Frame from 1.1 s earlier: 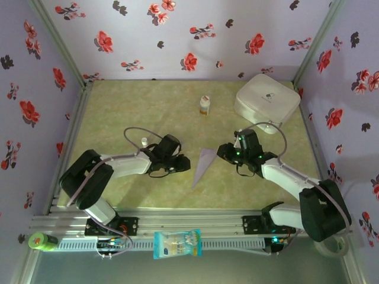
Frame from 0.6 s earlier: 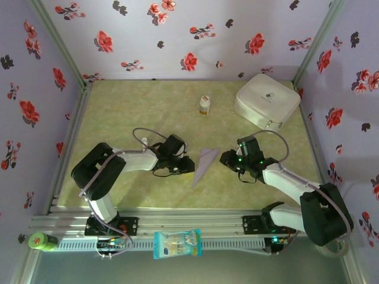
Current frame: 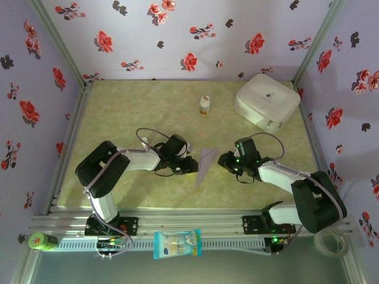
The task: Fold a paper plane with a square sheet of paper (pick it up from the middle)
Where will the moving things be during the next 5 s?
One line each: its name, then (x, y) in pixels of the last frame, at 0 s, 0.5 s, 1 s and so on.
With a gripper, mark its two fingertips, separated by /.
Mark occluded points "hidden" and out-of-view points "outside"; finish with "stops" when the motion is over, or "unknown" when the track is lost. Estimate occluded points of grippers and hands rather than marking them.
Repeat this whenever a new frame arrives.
purple paper plane: (205, 163) (205, 163) (205, 163) (198, 161) (190, 159) (182, 157) (181, 159) (181, 161) (182, 161) (184, 159) (187, 156)
robot's left gripper: (195, 171)/(198, 170) (196, 169)/(199, 169) (197, 169)/(201, 168) (201, 171)/(204, 170) (203, 171)/(203, 171) (180, 162)/(180, 162) (176, 166)/(178, 166) (177, 167)/(179, 167) (178, 168)/(180, 168) (180, 167)/(184, 167) (182, 165)/(188, 165)
robot's right gripper: (220, 162)/(223, 164) (217, 162)/(220, 164) (217, 162)/(220, 164) (216, 163)/(219, 165) (215, 163)/(218, 165) (216, 161)/(219, 163) (215, 160)/(218, 163) (211, 160)/(214, 162) (209, 159)/(212, 162) (209, 159)/(213, 161) (211, 157)/(215, 159)

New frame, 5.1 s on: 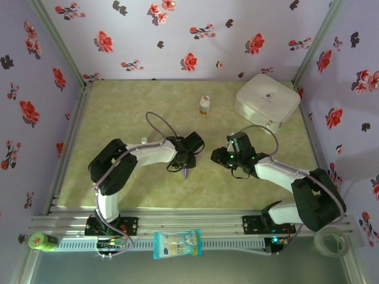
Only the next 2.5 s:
robot's left gripper: (183, 164)/(189, 164) (183, 162)/(190, 162) (179, 150)/(188, 148) (125, 147)/(143, 142) (93, 150)/(115, 144) (101, 140)/(122, 137)
robot's right gripper: (212, 157)/(216, 159) (217, 152)/(222, 154) (230, 142)/(238, 145) (257, 129)/(276, 133) (255, 138)/(272, 140) (257, 131)/(277, 135)

